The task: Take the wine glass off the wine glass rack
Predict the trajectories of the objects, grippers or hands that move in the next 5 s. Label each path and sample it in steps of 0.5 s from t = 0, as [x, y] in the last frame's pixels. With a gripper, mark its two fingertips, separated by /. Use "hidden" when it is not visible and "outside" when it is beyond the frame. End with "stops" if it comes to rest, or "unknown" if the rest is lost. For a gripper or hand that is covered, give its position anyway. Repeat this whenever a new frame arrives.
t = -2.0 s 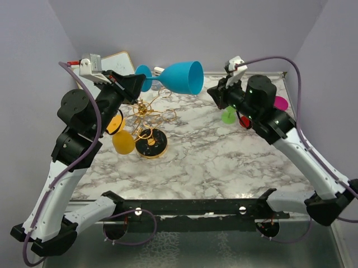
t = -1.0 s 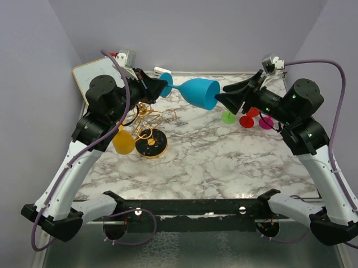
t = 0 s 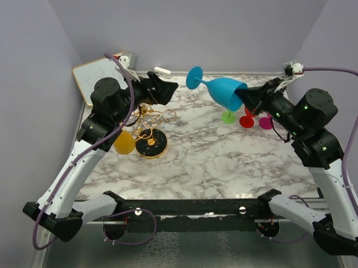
blue wine glass: [222, 91] [224, 106] [229, 119] [229, 123] stops
robot's left gripper: [158, 80]/[177, 83] [139, 86]/[158, 89] [128, 91]/[149, 94] [129, 95]/[151, 97] [134, 95]/[156, 96] [116, 109]/[134, 104] [100, 92]/[120, 83] [118, 66]/[143, 61] [160, 57]/[183, 63] [59, 76]/[70, 63] [88, 102]/[91, 93]
robot's right gripper: [237, 89]/[238, 88] [237, 103]/[238, 103] [240, 119]/[241, 119] [237, 123]/[242, 123] [241, 109]/[249, 109] [236, 95]/[248, 93] [227, 101]/[237, 98] stops

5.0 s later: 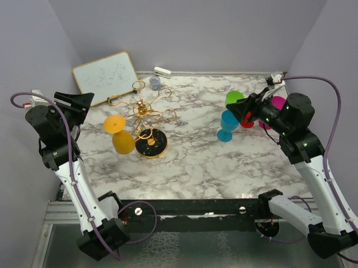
yellow wine glass: [120, 135] [120, 135] [124, 139] [120, 137] [120, 137] [119, 137] [120, 138] [121, 138] [115, 135] [118, 129] [119, 122]
robot's left gripper: [89, 102]/[92, 93] [101, 110]/[104, 104] [107, 121]/[111, 115] [106, 117]/[110, 111] [107, 113]/[110, 108] [107, 119]/[110, 113] [109, 124]/[112, 118] [112, 125]/[113, 124] [111, 122]/[111, 122] [113, 116]/[113, 115] [113, 110]/[113, 110]
robot's right gripper: [228, 104]/[237, 100] [226, 106]/[234, 102] [224, 105]/[232, 102] [222, 105]/[231, 102] [221, 105]/[229, 102] [217, 103]/[225, 100] stops

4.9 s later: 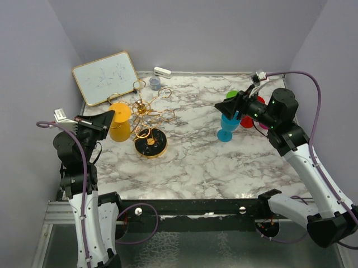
yellow wine glass: [120, 122] [119, 119] [90, 101] [116, 74] [180, 65] [209, 78] [216, 87] [230, 86] [248, 83] [252, 73] [248, 72]
robot's left gripper: [113, 110]/[113, 110] [112, 106]/[112, 105] [86, 86]/[86, 85] [129, 37]/[130, 37] [181, 57]/[181, 57] [208, 84]/[208, 84] [212, 92]/[212, 92] [212, 92]/[212, 96] [205, 81]/[211, 94] [205, 103]/[208, 102] [210, 92]/[212, 88]
robot's right gripper: [216, 104]/[223, 100] [215, 104]/[222, 101] [214, 103]/[221, 99] [213, 103]/[220, 98] [220, 101]/[226, 92] [219, 106]/[224, 96] [216, 108]/[219, 101] [215, 108]/[215, 108] [234, 114]/[234, 113] [236, 102]/[237, 101] [234, 99]/[235, 98]

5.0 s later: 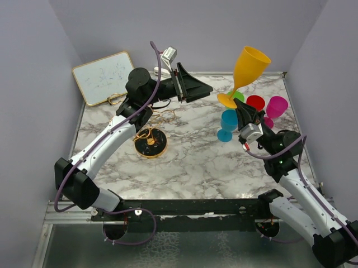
yellow wine glass: [248, 72] [238, 72] [243, 72] [239, 73] [236, 77] [230, 85] [204, 72] [189, 84] [198, 95] [205, 96] [248, 90]
robot's left gripper: [210, 92]/[212, 87] [213, 93]/[216, 88] [213, 93]/[216, 89] [214, 95]/[218, 90] [218, 94]/[218, 94] [203, 78]/[203, 78] [171, 70]/[171, 70] [158, 79]/[159, 79] [168, 84]/[168, 84] [171, 82]/[180, 86] [147, 71]/[171, 77]
robot's right gripper: [233, 99]/[234, 98] [226, 99]/[227, 98] [234, 97]/[235, 96] [226, 97]/[227, 97] [224, 95]/[227, 93] [238, 111]/[242, 108] [233, 102]/[243, 96] [226, 99]/[236, 89] [219, 97]/[228, 89] [219, 91]/[219, 90] [267, 90]/[269, 91]

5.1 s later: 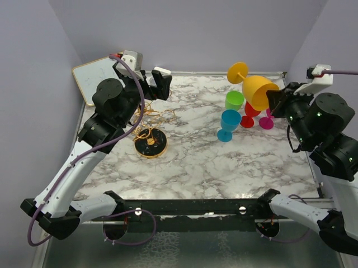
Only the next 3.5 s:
yellow wine glass: [256, 89] [231, 68] [256, 73] [268, 108] [256, 127] [254, 127] [257, 130] [257, 130]
robot's left gripper: [146, 71]/[171, 76] [143, 74]/[167, 79] [140, 78]/[164, 82] [136, 77]/[161, 80] [132, 81]/[156, 83] [111, 87]/[136, 84] [101, 96]/[125, 90] [90, 106]/[113, 97]
robot's right gripper: [267, 90]/[268, 90] [239, 69]/[240, 69] [275, 73]/[276, 74] [279, 120]/[280, 120] [268, 133]/[268, 134] [260, 130]/[265, 134] [262, 110]/[280, 125] [260, 104]/[277, 111]

